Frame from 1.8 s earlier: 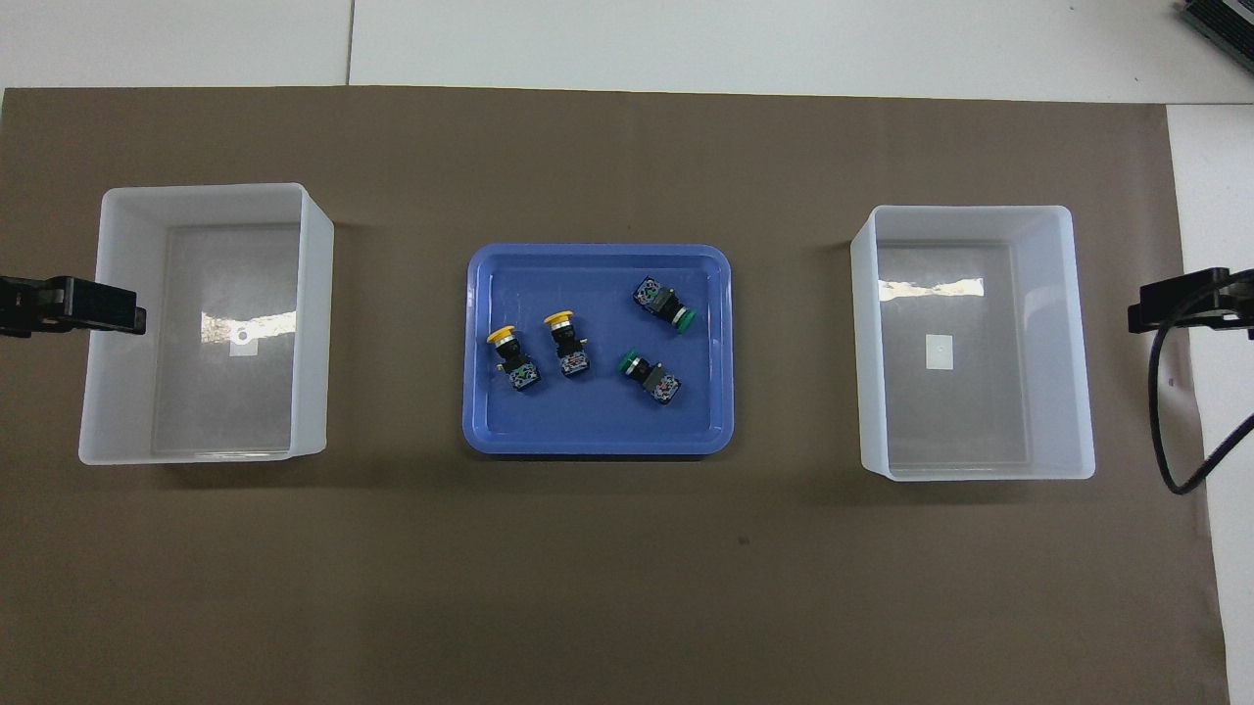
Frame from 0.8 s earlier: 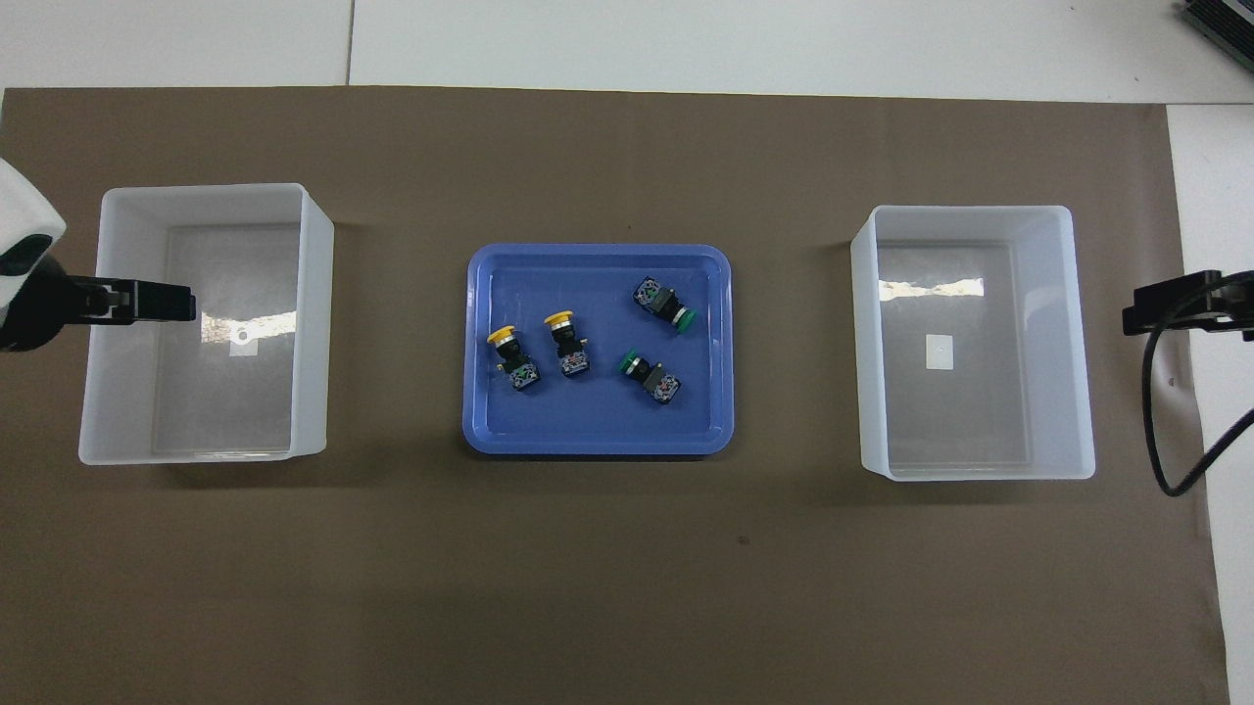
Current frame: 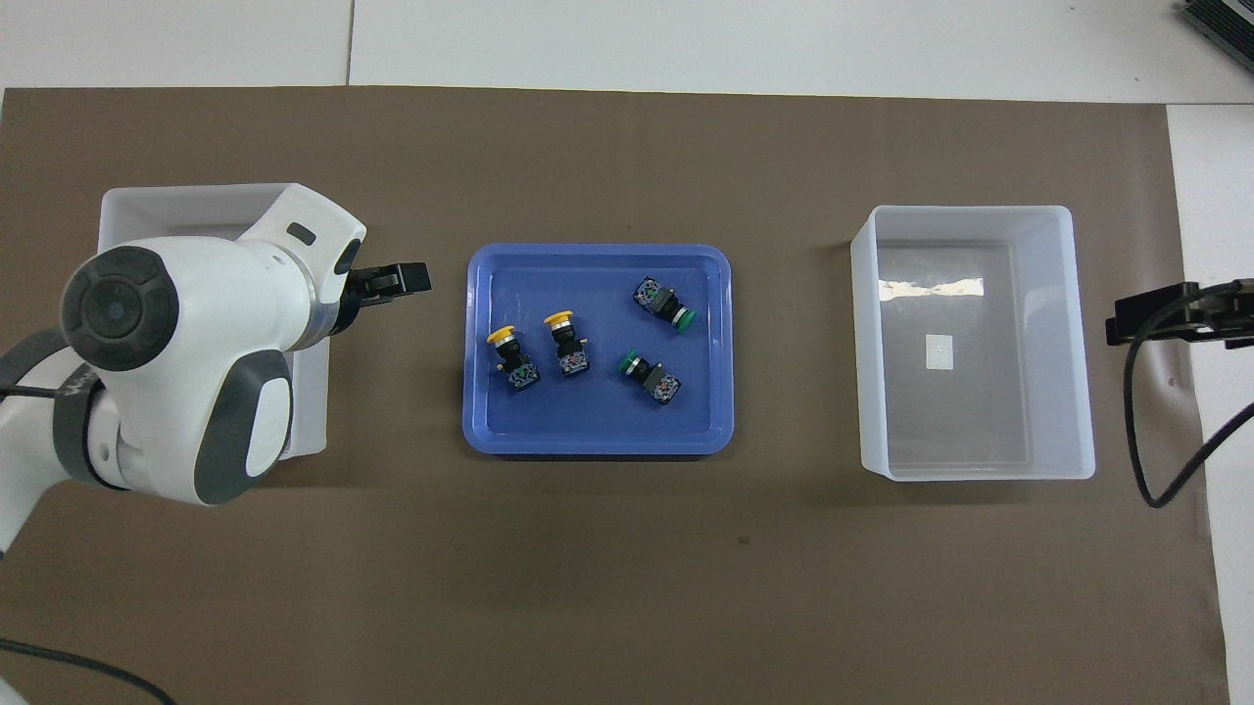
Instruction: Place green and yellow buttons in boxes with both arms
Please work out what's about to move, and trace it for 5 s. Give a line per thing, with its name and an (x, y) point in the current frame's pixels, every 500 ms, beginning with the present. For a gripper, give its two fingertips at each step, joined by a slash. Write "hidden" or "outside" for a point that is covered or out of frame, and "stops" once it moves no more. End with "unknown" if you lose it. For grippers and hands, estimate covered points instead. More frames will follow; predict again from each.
yellow push button: (513, 358) (513, 358) (513, 358) (513, 358) (511, 347) (476, 294) (368, 254) (277, 252) (223, 275) (227, 335) (241, 350)
robot's left gripper: (414, 277)/(338, 295) (457, 299)/(387, 321) (520, 323)/(459, 352) (542, 343)/(493, 368) (534, 347)/(507, 361) (497, 282)/(470, 300) (381, 250)/(347, 264) (291, 257)/(253, 262) (241, 281)/(205, 281) (245, 338)/(211, 340) (250, 350)/(193, 354)
robot's right gripper: (1229, 334)/(1117, 331) (1229, 335)/(1117, 332) (1228, 336)/(1117, 333) (1225, 338)/(1114, 335) (1216, 337)/(1106, 335) (1208, 336)/(1098, 336) (1060, 311)/(963, 320) (822, 335)/(743, 362) (713, 351)/(646, 384) (696, 356)/(638, 395) (690, 351)/(636, 391)

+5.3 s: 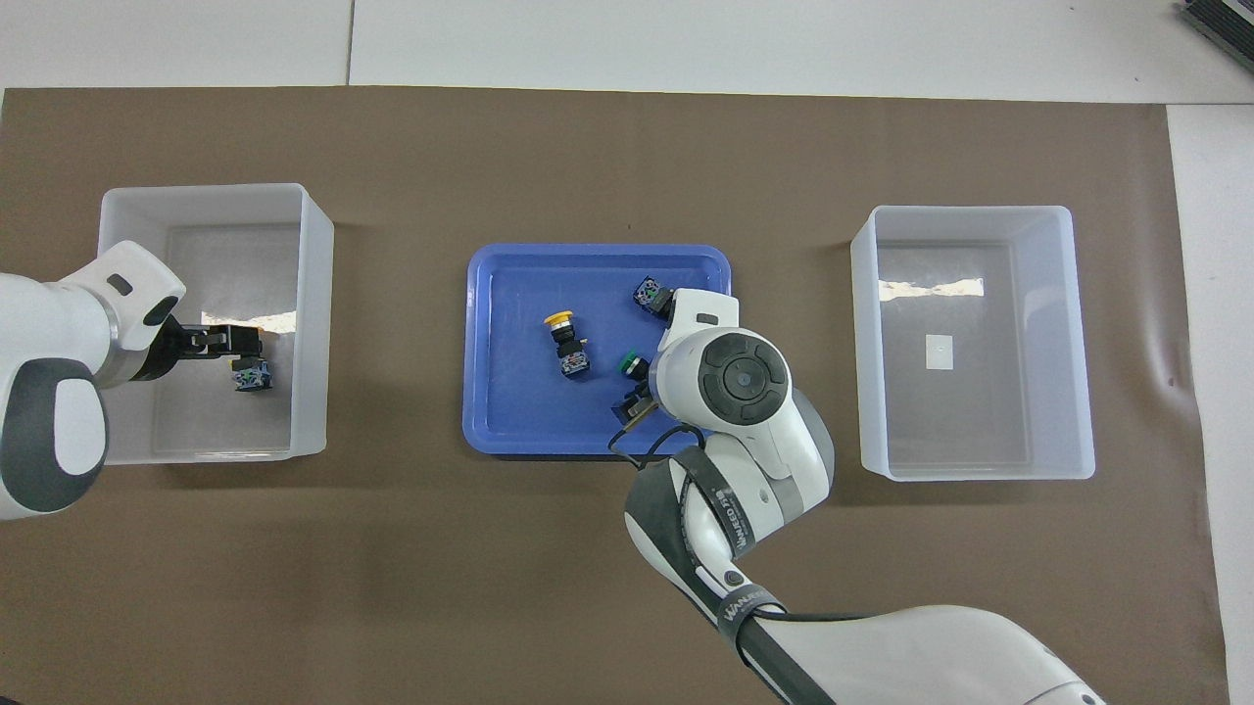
yellow push button: (568, 343) (568, 343) (568, 343) (568, 343) (568, 343) (570, 343) (573, 339) (526, 312) (452, 271) (334, 279) (231, 293)
green push button: (651, 376) (659, 370) (721, 328) (847, 262) (940, 244) (939, 257) (942, 280) (936, 298) (924, 312) stops
robot's left gripper: (249, 339)/(184, 345) (268, 275)/(204, 289) (370, 260)/(323, 280) (473, 290)/(427, 309) (557, 317)/(517, 335) (589, 329)/(550, 346) (589, 335)/(563, 346) (561, 301)/(535, 314) (462, 263)/(434, 275) (332, 281)/(299, 286) (239, 293)/(205, 294)
robot's right gripper: (689, 356)/(635, 396) (678, 379)/(655, 397) (736, 348)/(709, 365) (897, 263)/(868, 280) (964, 260)/(936, 276) (966, 270)/(938, 286) (963, 290)/(936, 304) (970, 305)/(935, 322) (1005, 262)/(934, 283) (901, 244)/(827, 274) (741, 258)/(673, 285)

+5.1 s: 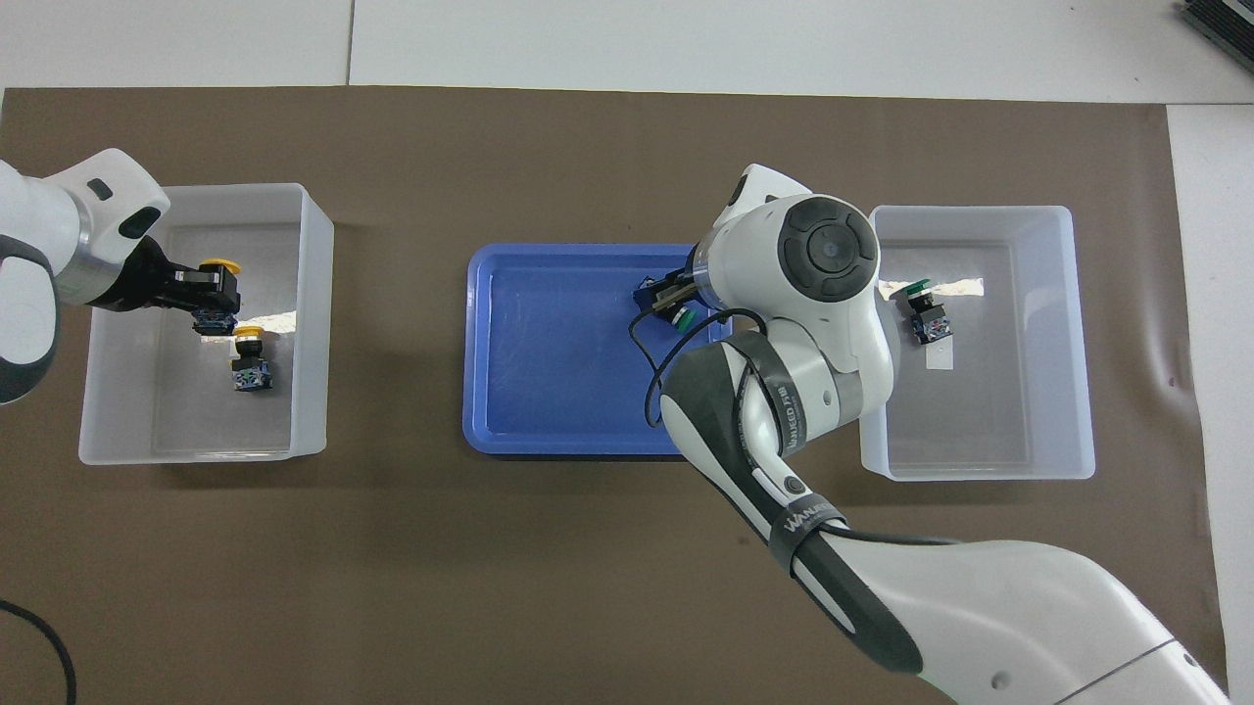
yellow push button: (216, 296) (182, 339) (185, 364) (196, 364) stops
green push button: (664, 304) hidden (662, 306) (659, 313) (750, 285) (913, 265) (966, 296) (972, 308) (967, 311) stops
robot's left gripper: (231, 298)/(198, 299) (180, 347)/(147, 346) (200, 373)/(169, 373) (203, 360)/(161, 361) (184, 319)/(130, 321) (203, 277)/(145, 281) (262, 270)/(201, 276) (301, 291)/(236, 298) (292, 303)/(218, 311) (248, 285)/(148, 301) (238, 268)/(139, 284)
robot's right gripper: (726, 263)/(660, 291) (673, 278)/(618, 318) (674, 280)/(625, 324) (663, 303)/(641, 323) (731, 279)/(702, 297) (933, 246)/(904, 264) (979, 284)/(954, 301) (974, 291)/(949, 308) (981, 284)/(954, 302) (1007, 265)/(946, 298) (1057, 248)/(980, 258)

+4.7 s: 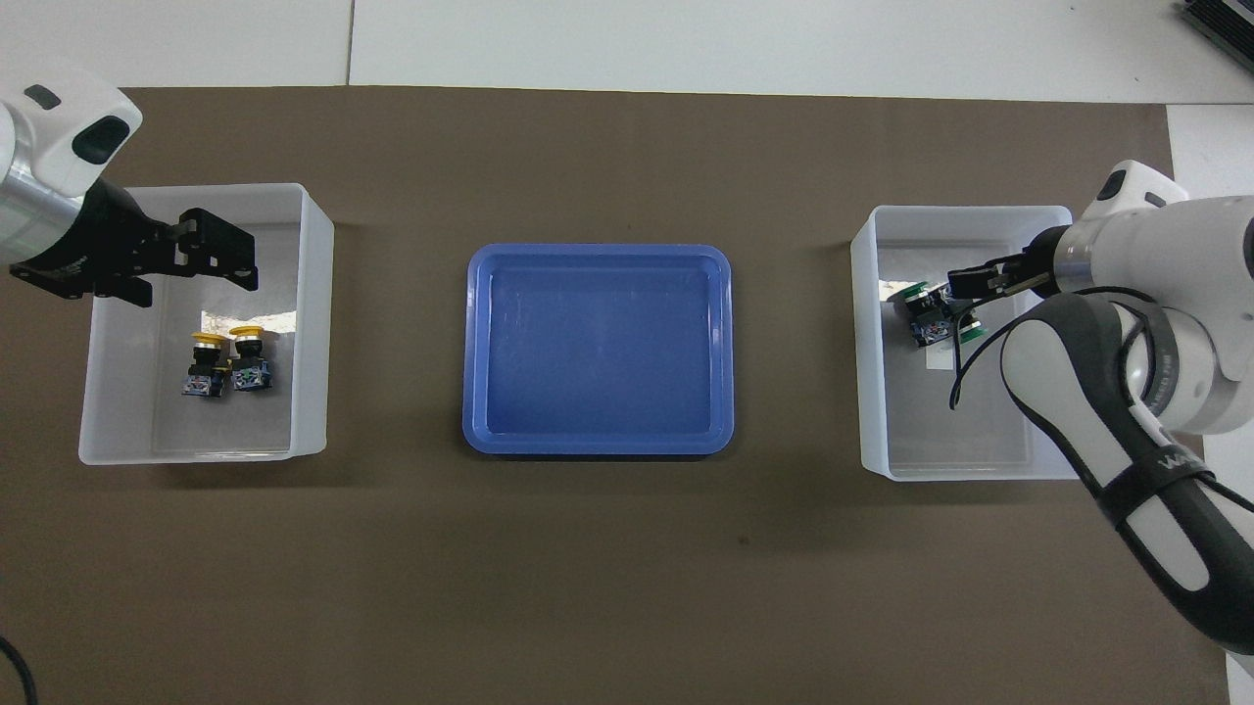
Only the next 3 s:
robot's left gripper: (246, 277)/(147, 293) (219, 268)/(116, 280) (215, 262)/(111, 273) (215, 256)/(111, 267) (215, 253)/(112, 264) (196, 226)/(92, 240) (194, 223)/(87, 235)
robot's right gripper: (1025, 254)/(956, 277) (1095, 260)/(1011, 260) (1219, 307)/(1114, 293) (1234, 332)/(1127, 315) (1232, 338)/(1122, 325) stops

